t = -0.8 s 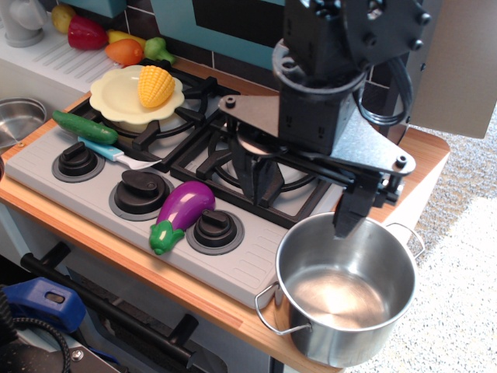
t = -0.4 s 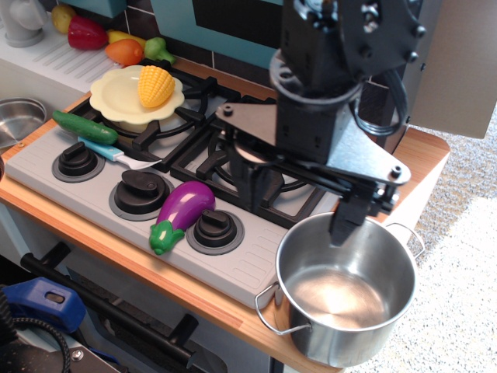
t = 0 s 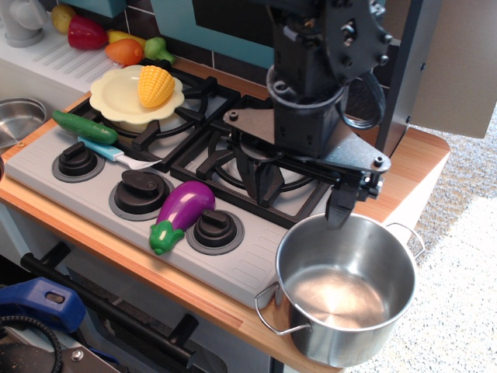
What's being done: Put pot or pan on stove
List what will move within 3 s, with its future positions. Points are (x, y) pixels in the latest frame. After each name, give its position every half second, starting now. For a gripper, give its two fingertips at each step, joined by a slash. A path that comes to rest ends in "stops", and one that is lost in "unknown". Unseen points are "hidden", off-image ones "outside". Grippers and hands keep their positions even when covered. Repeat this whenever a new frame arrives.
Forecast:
stainless steel pot: (344, 288) (344, 288) (349, 286) (355, 270) (354, 199) (299, 145) (255, 117)
black robot gripper: (257, 204)/(332, 228) (257, 230)/(328, 254) (273, 246)/(323, 261) (287, 244)/(317, 251) (280, 183)/(303, 191) (230, 131)/(247, 137) (198, 103)/(210, 108)

